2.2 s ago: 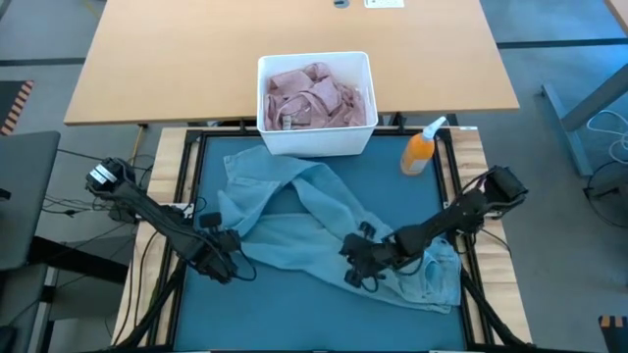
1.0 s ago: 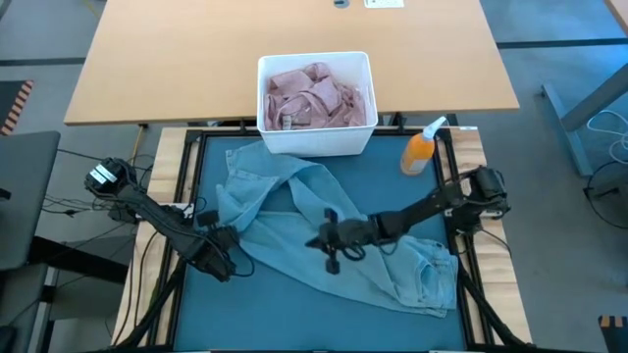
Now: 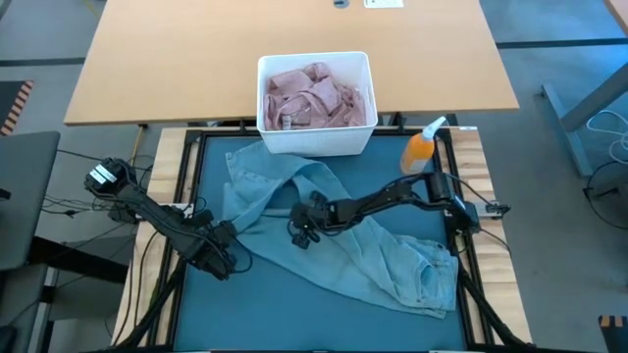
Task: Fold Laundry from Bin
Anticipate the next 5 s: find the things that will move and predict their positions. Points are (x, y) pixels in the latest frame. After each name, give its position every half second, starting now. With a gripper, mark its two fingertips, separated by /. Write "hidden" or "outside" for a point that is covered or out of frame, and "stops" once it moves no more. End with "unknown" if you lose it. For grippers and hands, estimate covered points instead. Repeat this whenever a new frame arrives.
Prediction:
robot's left gripper: (222, 233)/(222, 233) (218, 238)/(223, 248) (249, 208)/(255, 219) (272, 189)/(277, 199) (274, 185)/(278, 190) (224, 154)/(224, 154) (202, 145)/(202, 145) (196, 142)/(196, 142) (192, 140)/(192, 140) (185, 138)/(189, 139) (218, 156)/(225, 161)
robot's right gripper: (303, 218)/(304, 217) (310, 221)/(310, 221) (309, 223)/(310, 223) (309, 225)/(309, 225) (309, 225)/(309, 224) (320, 216)/(320, 216) (328, 214)/(328, 213) (291, 242)/(292, 241) (298, 269)/(298, 268) (294, 257)/(294, 256) (292, 236)/(292, 235)

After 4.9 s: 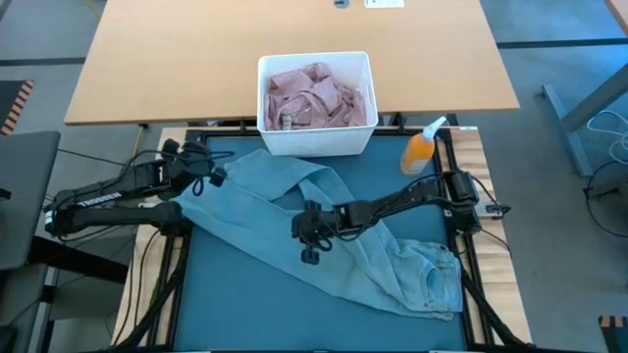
light blue jeans: (322, 235) (320, 235) (315, 230) stops
robot's left gripper: (207, 148)/(214, 152) (240, 188)/(243, 194) (236, 182)/(238, 185) (231, 170)/(232, 171) (257, 168)/(257, 168) (279, 178)/(282, 185) (284, 175)/(290, 185) (283, 170)/(283, 170) (278, 157)/(278, 157) (267, 151)/(267, 151) (239, 145)/(239, 145)
robot's right gripper: (293, 239)/(293, 238) (296, 226)/(296, 226) (299, 222)/(300, 221) (321, 238)/(321, 237) (328, 235)/(329, 233) (347, 227)/(349, 224) (349, 227)/(350, 225) (358, 220)/(360, 218) (353, 205)/(361, 198) (349, 211)/(357, 203) (341, 212)/(341, 211)

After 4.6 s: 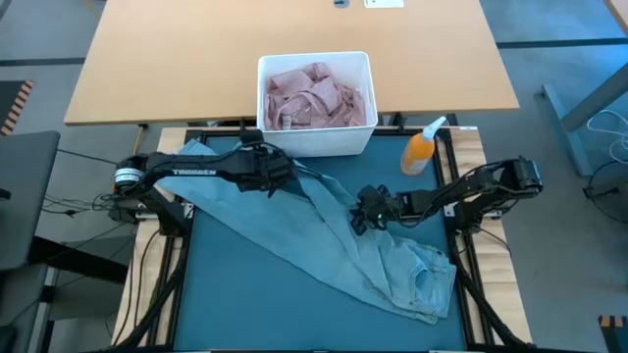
light blue jeans: (312, 228) (310, 230) (310, 233) (311, 237) (312, 240) stops
robot's left gripper: (264, 150)/(264, 150) (234, 144)/(234, 144) (223, 157)/(223, 157) (217, 165)/(217, 165) (216, 180)/(216, 180) (207, 178)/(207, 178) (214, 185)/(212, 190) (218, 174)/(222, 184) (213, 164)/(220, 170) (212, 180)/(218, 185) (234, 189)/(234, 189)
robot's right gripper: (348, 211)/(353, 205) (337, 215)/(337, 215) (326, 246)/(326, 243) (352, 261)/(354, 256) (367, 282)/(368, 278) (374, 278)/(376, 275) stops

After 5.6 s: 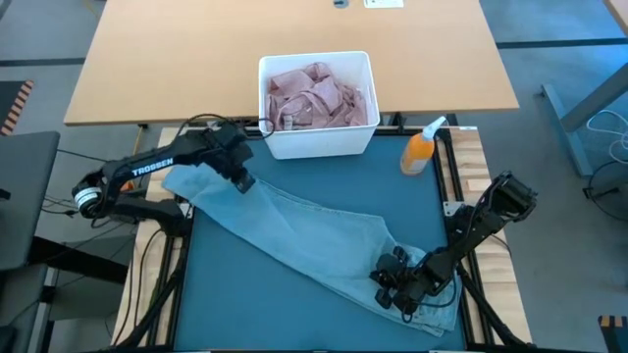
light blue jeans: (313, 242) (313, 242) (313, 242) (313, 242) (313, 242) (311, 239) (308, 236) (307, 234) stops
robot's left gripper: (248, 177)/(248, 177) (219, 161)/(225, 167) (214, 157)/(219, 169) (222, 156)/(225, 168) (226, 170)/(226, 171) (232, 140)/(232, 140) (215, 145)/(215, 145) (211, 148)/(211, 148) (205, 137)/(205, 143) (204, 146)/(205, 157) (217, 176)/(216, 183)
robot's right gripper: (371, 275)/(373, 272) (370, 275)/(372, 272) (370, 275)/(371, 272) (369, 275)/(371, 272) (369, 276)/(370, 273) (369, 276)/(370, 272) (369, 275)/(370, 272) (367, 273)/(368, 270) (367, 268)/(369, 265) (347, 259)/(348, 256) (344, 259)/(345, 255)

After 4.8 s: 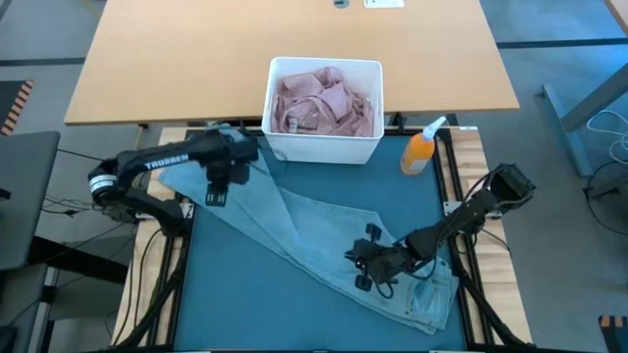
robot's left gripper: (221, 181)/(220, 188) (217, 172)/(215, 179) (214, 171)/(211, 182) (211, 158)/(211, 159) (196, 134)/(196, 134) (182, 168)/(182, 168) (190, 172)/(190, 172) (191, 158)/(190, 159) (205, 146)/(202, 153) (264, 197)/(262, 203) (288, 230)/(286, 236)
robot's right gripper: (344, 257)/(345, 253) (345, 261)/(346, 257) (345, 261)/(346, 257) (345, 260)/(346, 257) (345, 260)/(346, 257) (346, 264)/(347, 260) (337, 264)/(338, 260) (346, 270)/(347, 266) (358, 271)/(359, 268) (367, 288)/(367, 284) (381, 289)/(381, 285)

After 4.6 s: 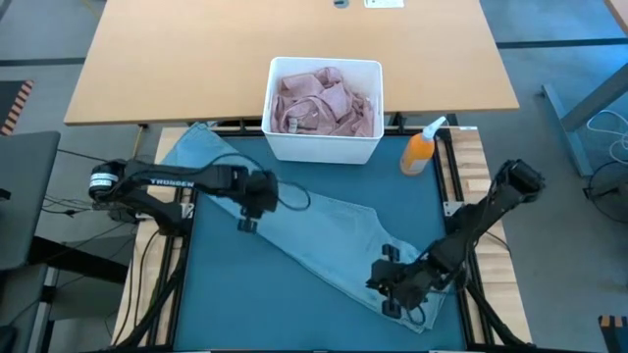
light blue jeans: (307, 231) (307, 231) (321, 240) (332, 247) (338, 249) (348, 250) (357, 252) stops
robot's left gripper: (269, 206)/(267, 212) (290, 234)/(288, 240) (309, 253)/(307, 259) (325, 261)/(322, 267) (303, 239)/(301, 245) (309, 234)/(307, 240) (299, 227)/(297, 233) (239, 207)/(239, 217) (229, 199)/(233, 210) (237, 194)/(238, 200) (246, 180)/(246, 180)
robot's right gripper: (367, 288)/(367, 284) (385, 292)/(385, 288) (361, 275)/(362, 271) (349, 255)/(350, 251) (386, 262)/(388, 259) (383, 259)/(384, 255) (326, 246)/(327, 242) (316, 250)/(317, 247) stops

